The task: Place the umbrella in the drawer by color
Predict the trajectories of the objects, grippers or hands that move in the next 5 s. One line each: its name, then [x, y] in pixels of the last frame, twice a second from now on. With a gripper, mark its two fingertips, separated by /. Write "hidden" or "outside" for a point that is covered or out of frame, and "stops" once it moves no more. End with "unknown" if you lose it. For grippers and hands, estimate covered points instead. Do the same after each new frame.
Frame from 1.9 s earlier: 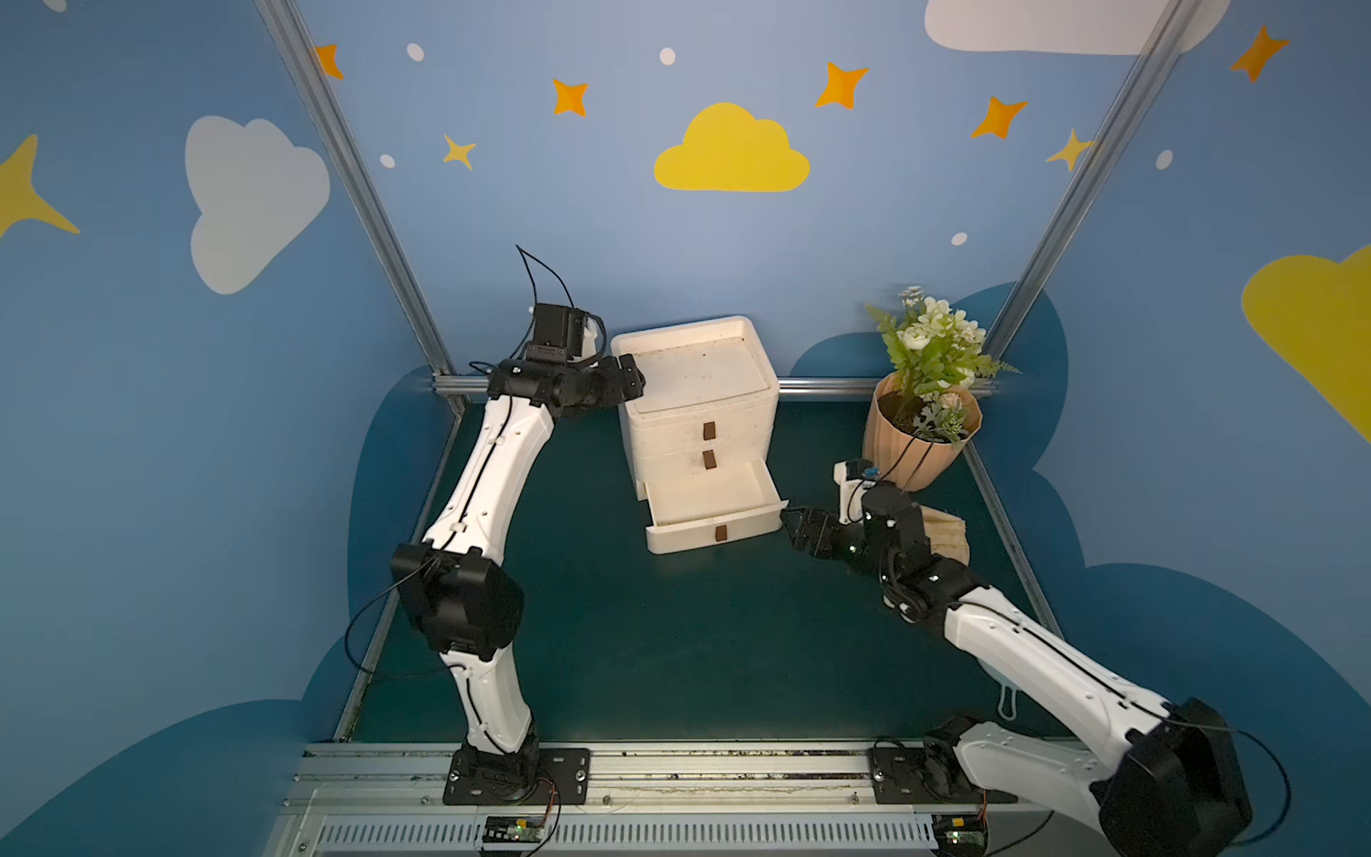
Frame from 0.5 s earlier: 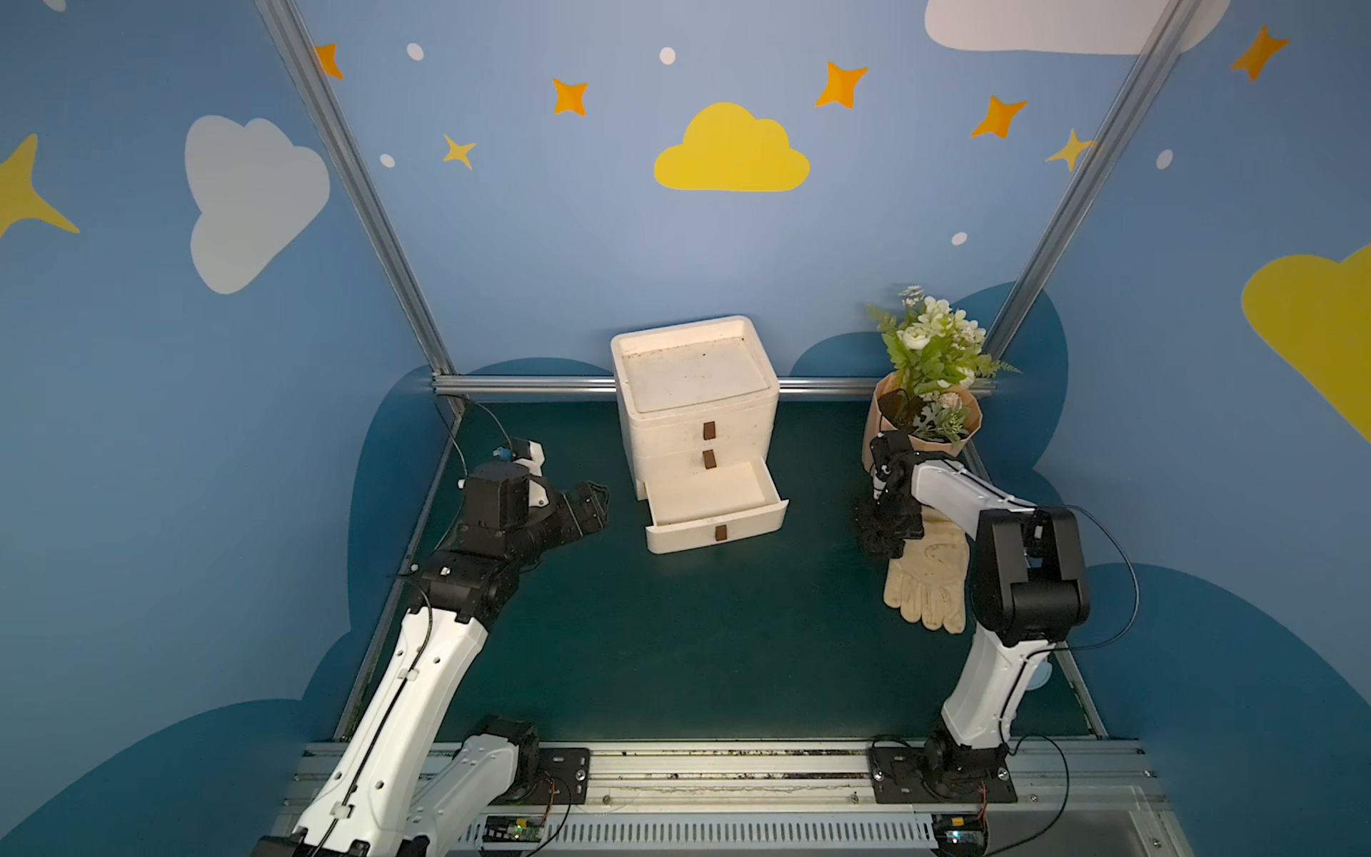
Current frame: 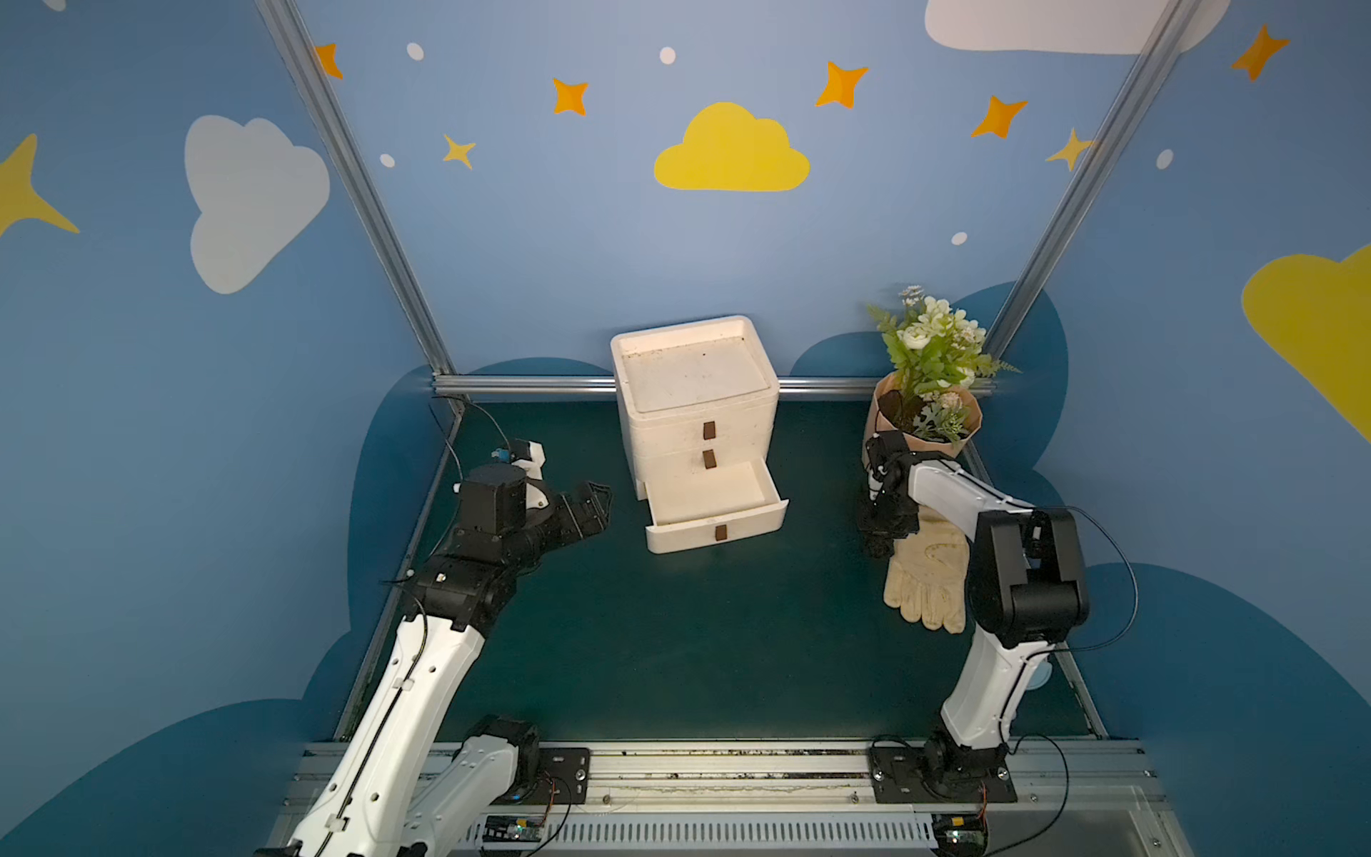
black folded umbrella: [876, 525] [835, 497] [790, 481] [782, 483] [760, 473] [726, 465] [725, 486] [713, 487] [703, 488] stops
robot's left gripper: [559, 509]/[609, 492] [618, 498]/[656, 486] [735, 482]/[767, 489] [782, 482]/[801, 489] [765, 477]/[781, 483] [709, 443]/[724, 460] [715, 471]/[718, 489] [705, 470]/[708, 487] stops
robot's right gripper: [868, 534]/[882, 535] [836, 517]/[848, 517] [788, 514]/[792, 509] [782, 519]/[785, 512] [790, 522]/[806, 495] [821, 516]/[853, 500] [830, 519]/[863, 504] stops

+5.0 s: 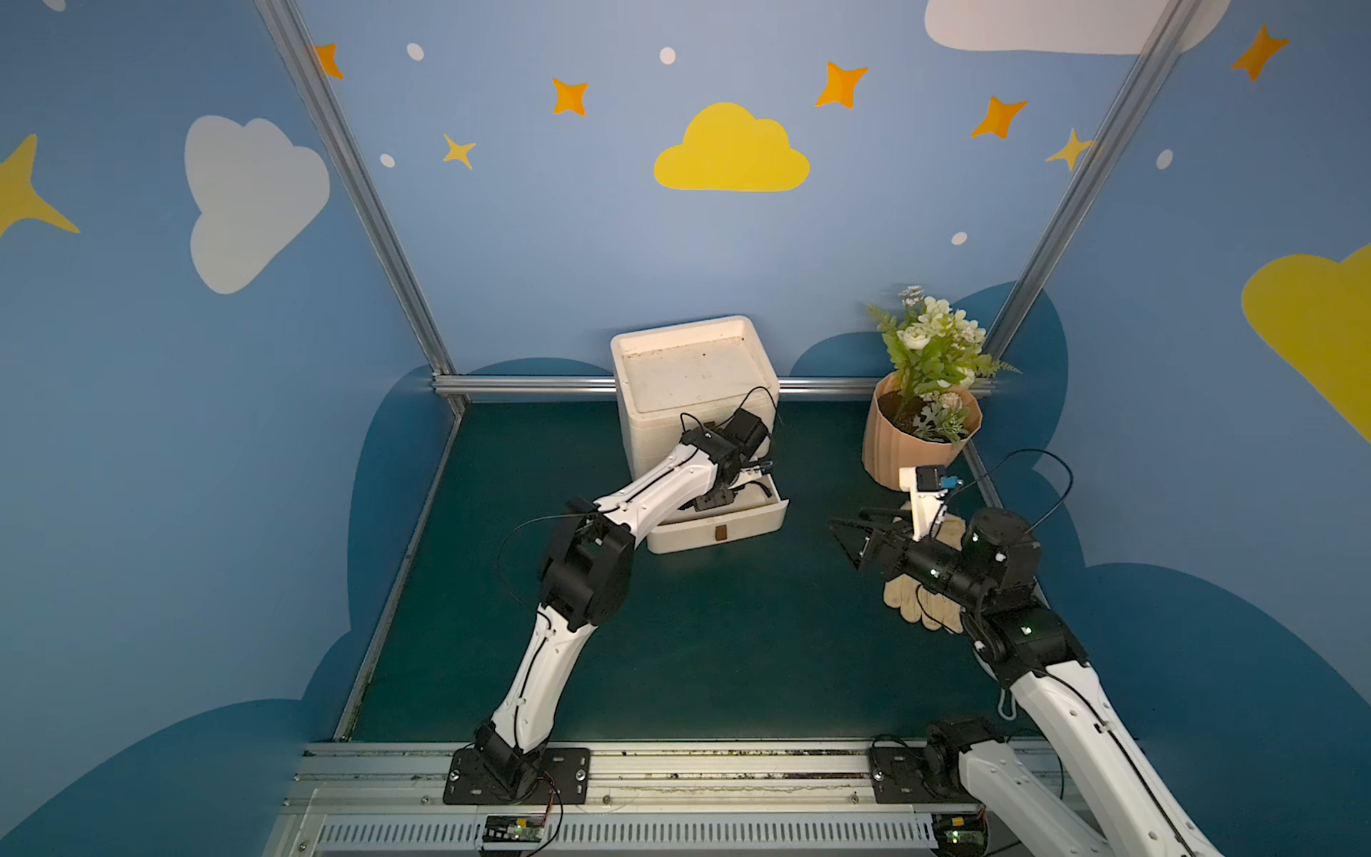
white drawer with brown handle: [713, 506] [713, 506] [713, 506] [713, 504] [713, 500] [708, 492] [704, 483] [701, 472] stops
robot's left gripper: [696, 466]/[703, 494] [687, 385]/[713, 424] [570, 363]/[623, 365] [599, 393]/[632, 378] [619, 392]/[638, 384] [620, 391]/[635, 386] [620, 391]/[635, 386] [620, 391]/[635, 386] [620, 391]/[637, 386] [601, 380]/[637, 370] [520, 411]/[578, 395]
robot's right gripper: [830, 520]/[862, 511] [816, 520]/[842, 523] [755, 541]/[773, 552] [727, 552]/[741, 564] [715, 537]/[725, 548] [706, 512]/[714, 520] [704, 496]/[709, 500] [701, 485]/[705, 488] [698, 478]/[703, 482] [717, 489]/[732, 495] [798, 440]/[835, 444]

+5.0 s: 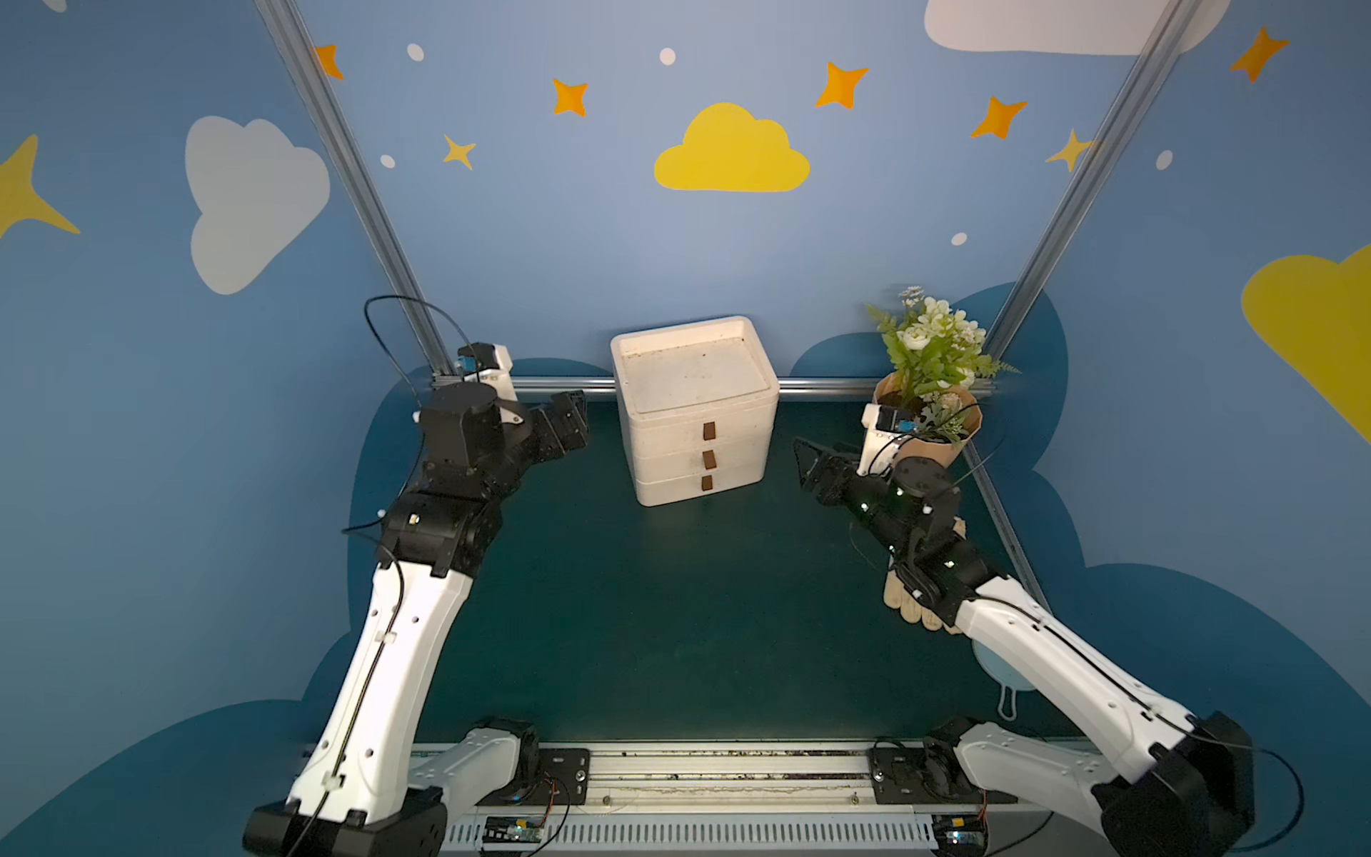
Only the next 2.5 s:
robot's left gripper: [520, 411]/[578, 395] [478, 495]/[539, 474] [498, 520]/[555, 507] [518, 532]/[570, 526] [529, 528]/[579, 527] [531, 519]/[580, 519]
robot's right gripper: [798, 440]/[835, 444] [891, 484]/[949, 488] [914, 538]/[968, 553] [886, 529]/[934, 535] [876, 516]/[924, 520] [873, 518]/[921, 520]

